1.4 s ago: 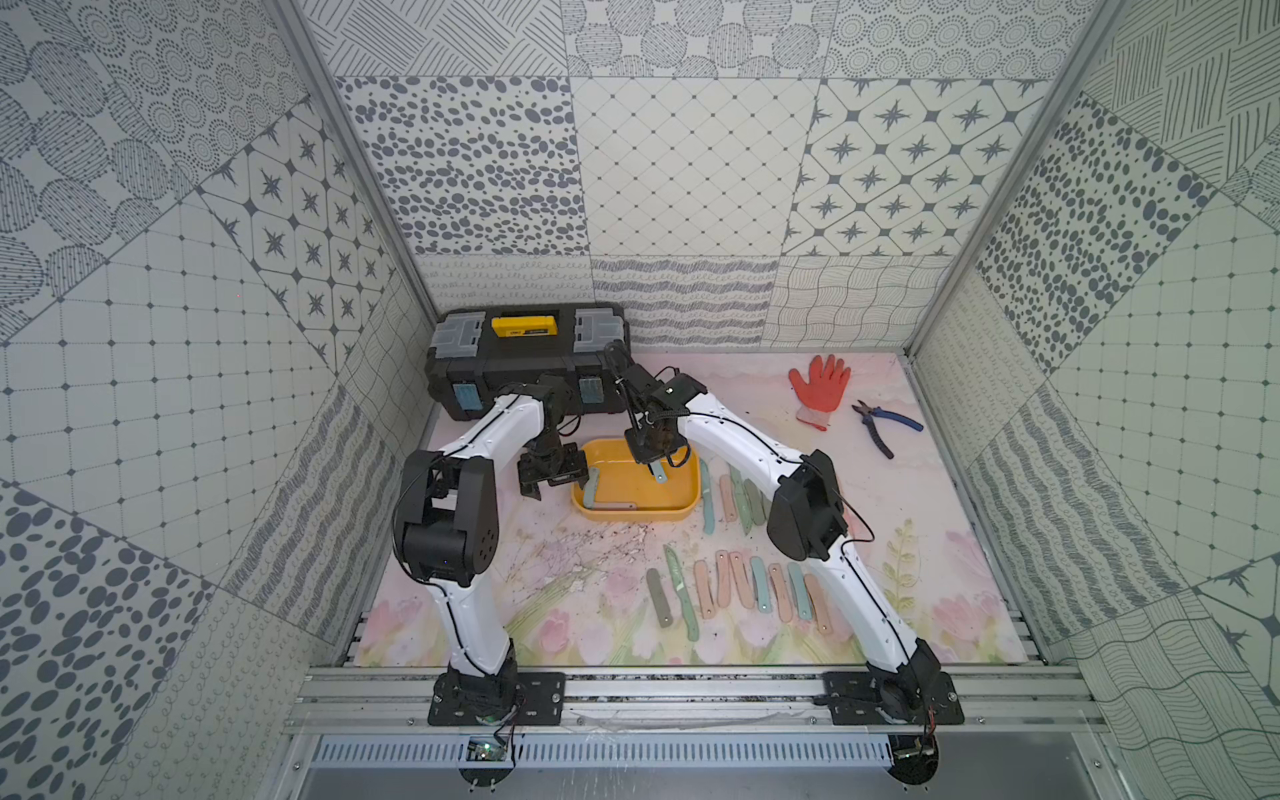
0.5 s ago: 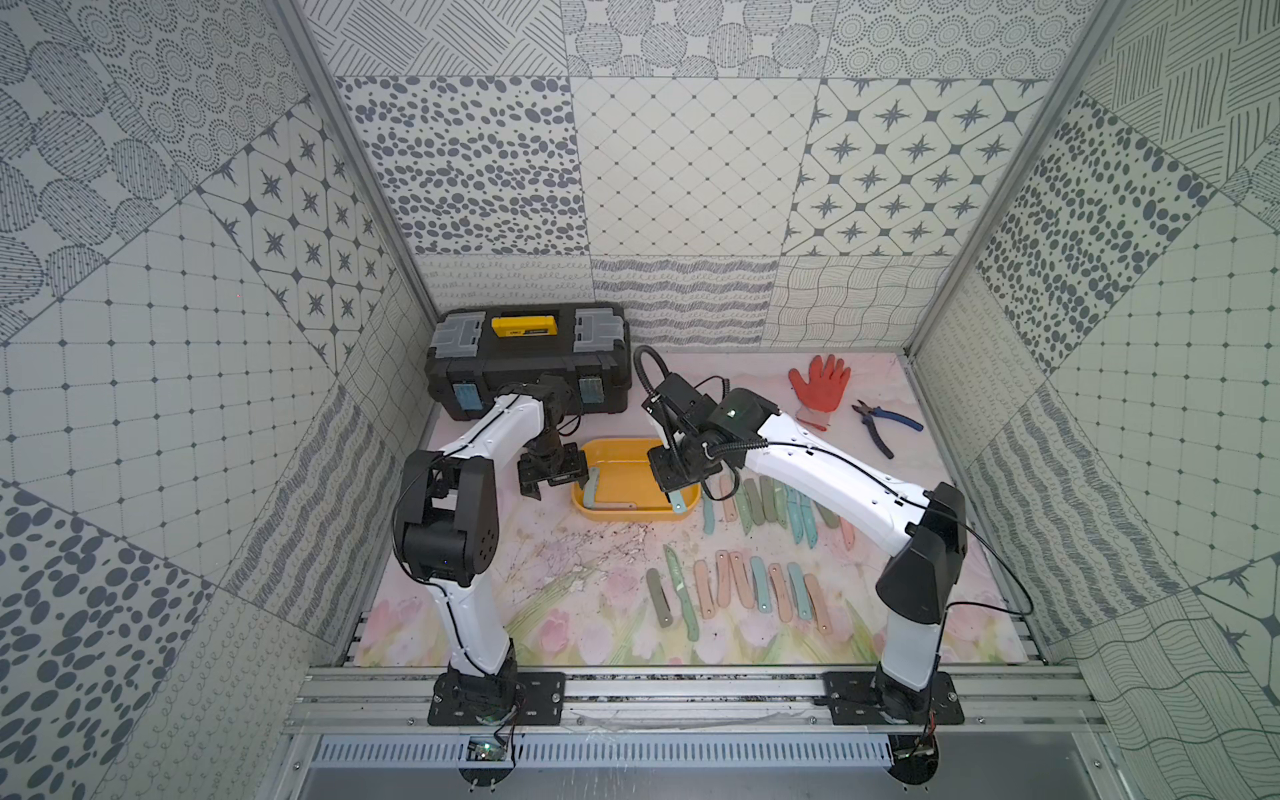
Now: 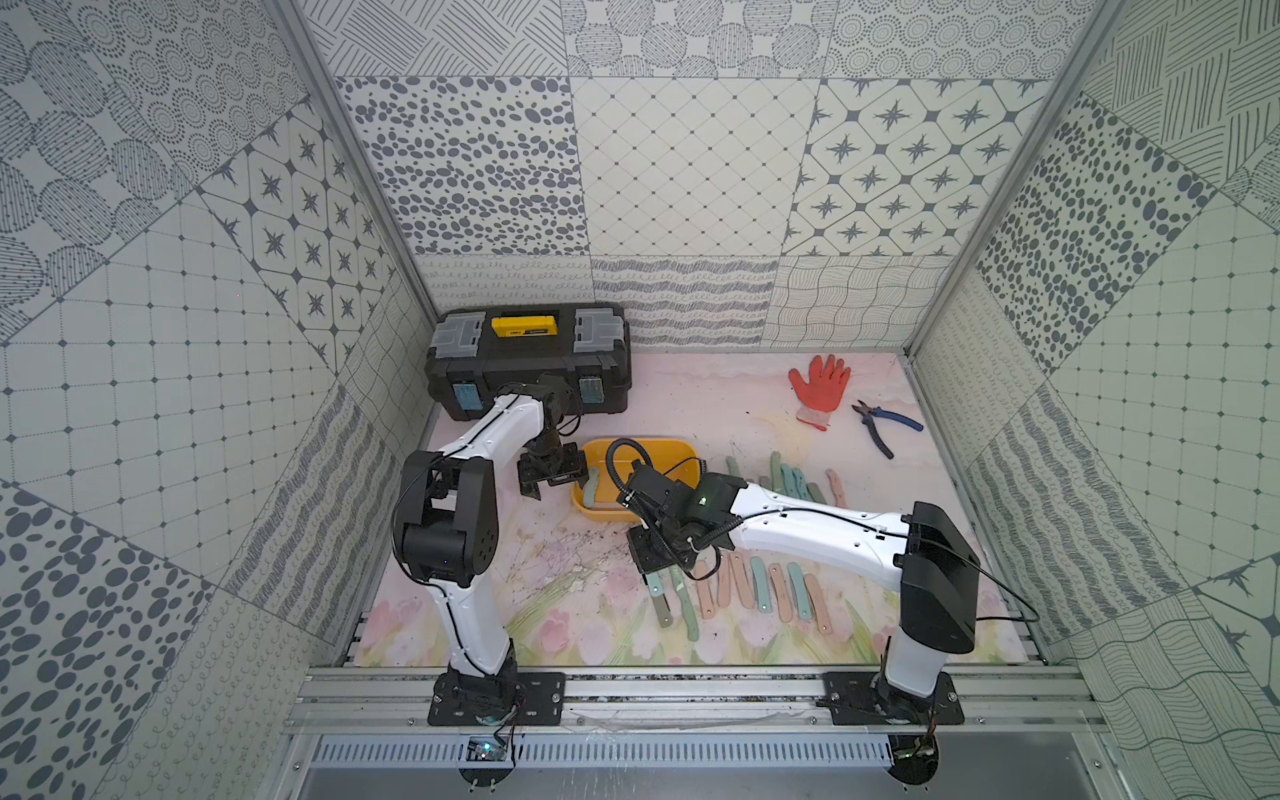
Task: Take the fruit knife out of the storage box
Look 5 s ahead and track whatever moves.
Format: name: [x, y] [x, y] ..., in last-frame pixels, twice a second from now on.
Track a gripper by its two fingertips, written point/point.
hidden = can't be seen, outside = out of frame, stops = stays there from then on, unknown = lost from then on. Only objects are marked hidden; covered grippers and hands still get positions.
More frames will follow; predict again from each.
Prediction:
teal folding fruit knife: [652, 576] [645, 584] [638, 591] stops
right gripper: [644, 574]/[660, 570] [637, 582]/[653, 578] [630, 591]/[646, 587] [621, 586]/[645, 581] [624, 514]/[656, 508] [614, 476]/[645, 468] [604, 484]/[634, 476] [605, 494]/[633, 486] [606, 504]/[632, 496] [611, 502]/[637, 494] [615, 499]/[641, 491]

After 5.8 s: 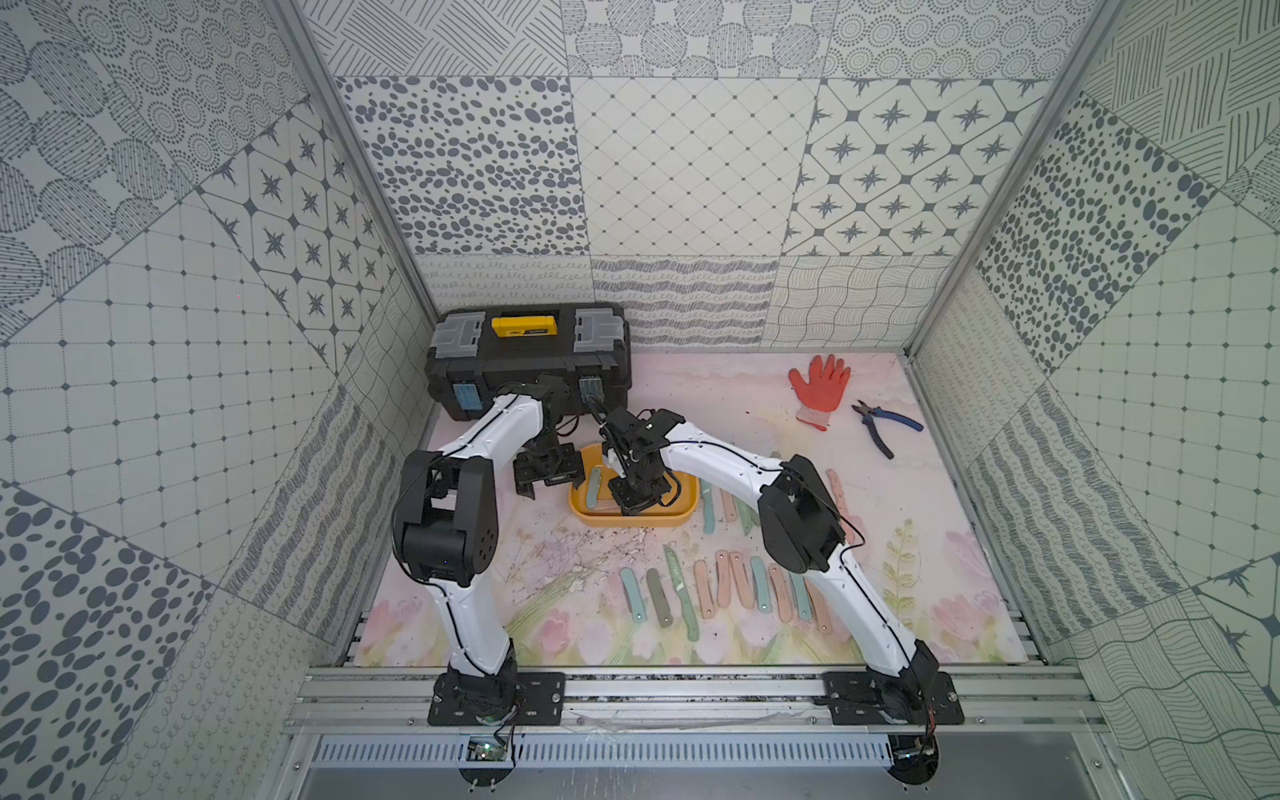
pink folding fruit knife: [608, 498] [610, 496] [609, 494] [607, 494] [606, 494] [607, 494] [608, 494] [608, 494] [610, 495] [627, 499] [644, 504]
right gripper: [620, 512]/[646, 504] [622, 496]/[648, 488] [616, 491]/[640, 487] [601, 498]/[621, 495] [598, 505]/[619, 500] [627, 498]/[652, 491] [633, 491]/[659, 485] [607, 500]/[632, 494] [604, 496]/[628, 492] [621, 498]/[645, 494] [638, 500]/[662, 496]

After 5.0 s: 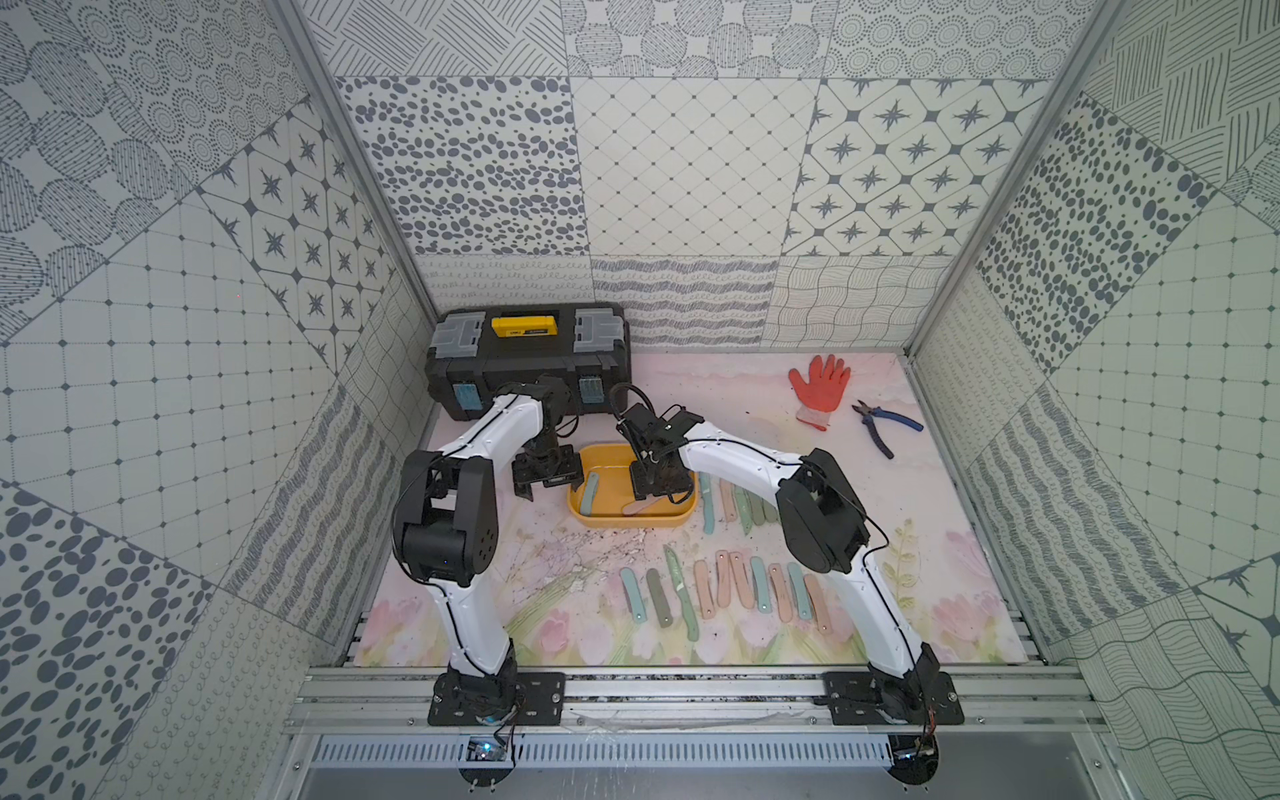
pink folding fruit knife: [644, 504] [634, 502] [636, 500] [636, 500] [634, 494] [632, 490] [638, 490] [640, 483] [630, 479] [623, 478] [618, 474]
left gripper: [530, 500]/[578, 488] [530, 500]/[578, 488] [530, 500]/[578, 488] [531, 499]/[577, 488] [540, 499]/[575, 491] [559, 501]/[574, 498] [568, 498]/[580, 496] [582, 510]/[592, 504] stops
right gripper: [638, 500]/[662, 496] [634, 490]/[658, 486] [634, 468]/[660, 464] [636, 501]/[660, 497] [639, 496]/[663, 492] [669, 478]/[691, 474] [688, 484]/[708, 480] [692, 480]/[712, 478] stops

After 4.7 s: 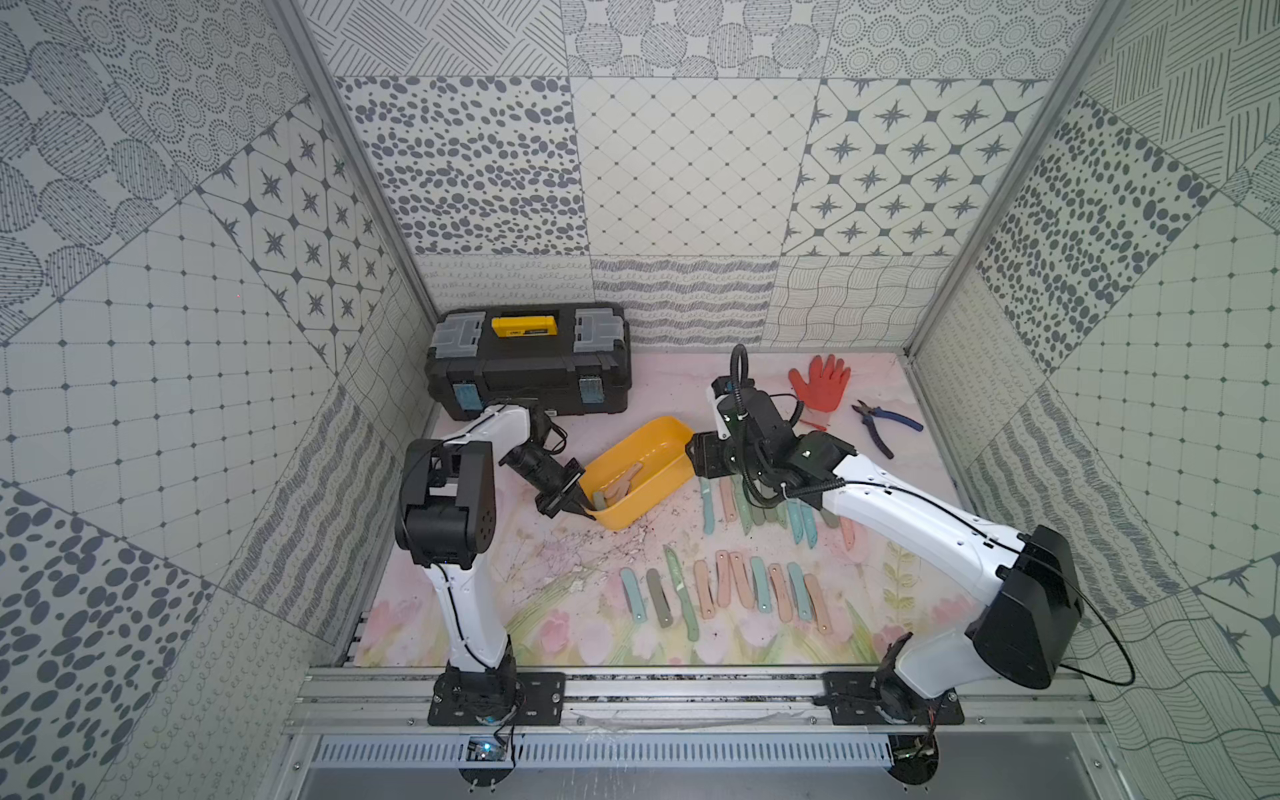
yellow storage box: [638, 472] [635, 470] [632, 473] [630, 476] [619, 483] stops
teal folding fruit knife: [600, 498] [598, 499] [599, 505] [600, 510] [576, 504] [568, 501] [570, 500] [570, 498] [569, 495] [568, 491] [597, 494]
pink folding fruit knife: [616, 492] [613, 491] [612, 497] [610, 502] [589, 502] [582, 500] [584, 498] [586, 496] [585, 494] [584, 490] [610, 492]
left gripper: [584, 516]/[592, 508] [584, 519]/[592, 511] [584, 526]/[592, 518] [584, 534]/[592, 526] [561, 523]/[571, 517] [551, 514]/[562, 511] [550, 509]/[562, 507] [550, 506]/[562, 504] [549, 503]/[561, 501] [548, 499]/[560, 497] [542, 492]/[554, 491]
right gripper: [694, 476]/[714, 476] [692, 474]/[712, 474] [691, 475]/[711, 475] [690, 476]/[710, 476] [687, 476]/[707, 476] [679, 477]/[699, 477] [645, 474]/[664, 479] [607, 472]/[623, 480] [612, 479]/[628, 487] [628, 489]/[642, 497] [638, 476]/[654, 487]

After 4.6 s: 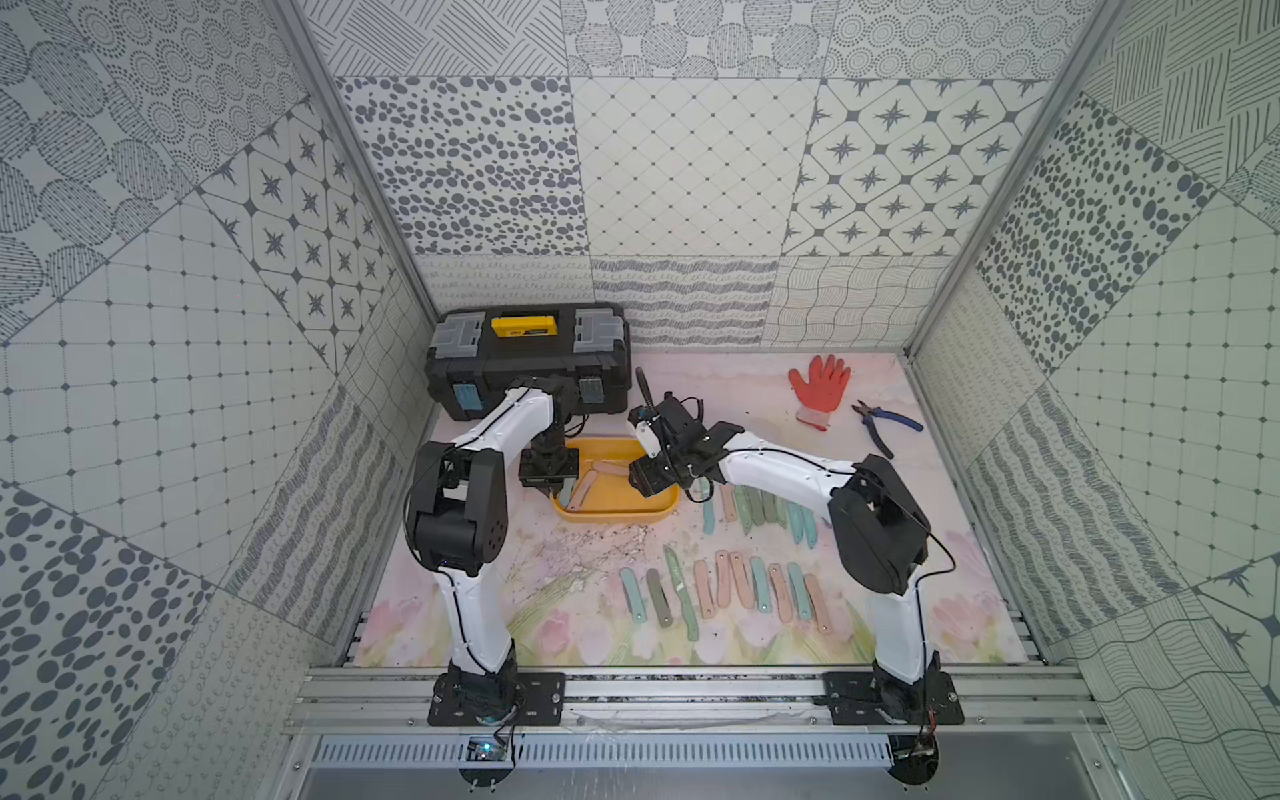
teal folding fruit knife: [566, 488] [605, 495] [644, 502] [658, 518] [660, 515] [657, 512] [652, 509] [647, 507] stops
pink folding fruit knife: [582, 488] [617, 493] [652, 498] [666, 514] [668, 512] [668, 509] [668, 505] [668, 501] stops
right gripper: [632, 486]/[648, 496] [640, 474]/[656, 485] [648, 462]/[664, 474] [633, 488]/[648, 498] [630, 498]/[646, 507] [631, 499]/[647, 509] [627, 492]/[644, 503] [623, 486]/[640, 497] stops

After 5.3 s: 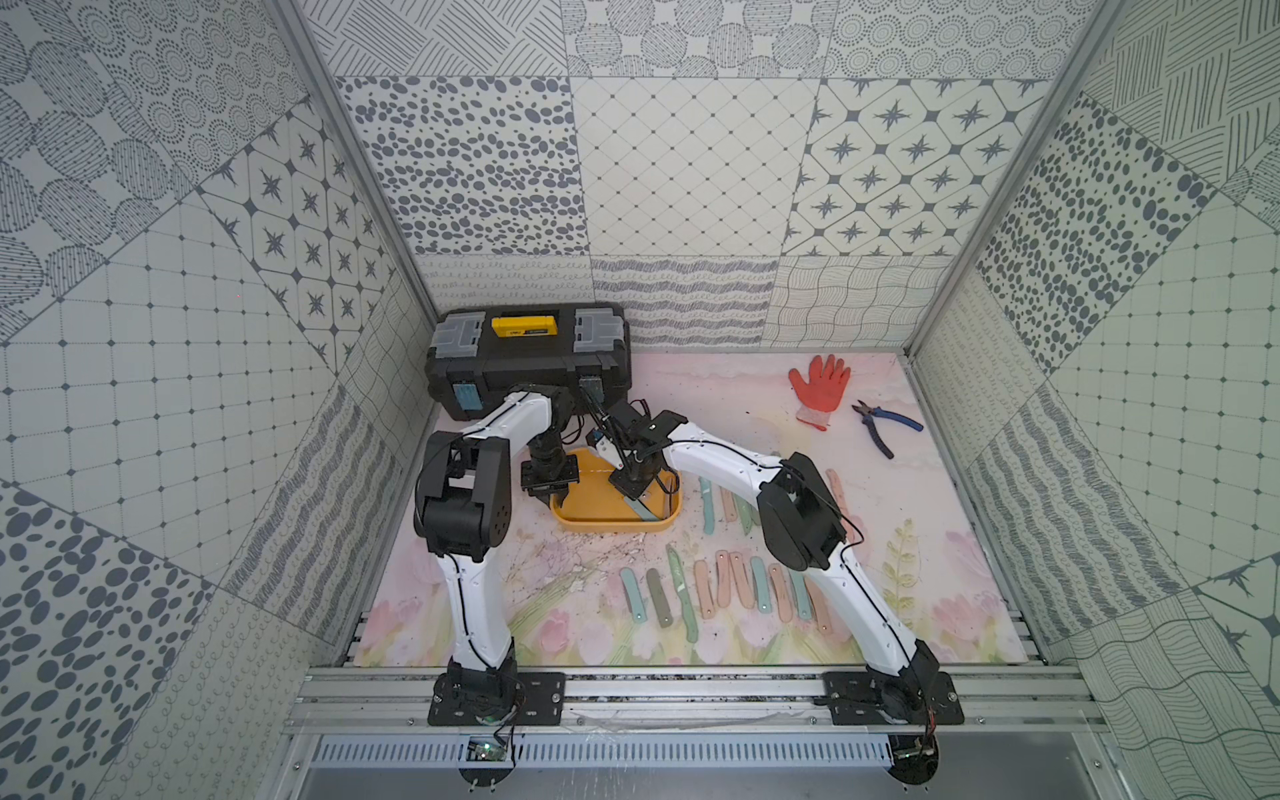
left gripper: [546, 504]/[558, 502] [546, 504]/[560, 502] [540, 502]/[564, 496] [525, 485]/[560, 479] stops
right gripper: [614, 488]/[632, 500] [614, 484]/[632, 494] [608, 462]/[626, 474] [617, 455]/[634, 468] [641, 469]/[657, 479] [671, 493]/[686, 497] [700, 516]/[714, 515] [690, 504]/[704, 502] [686, 501]/[702, 499] [683, 492]/[705, 490] [675, 482]/[699, 480]

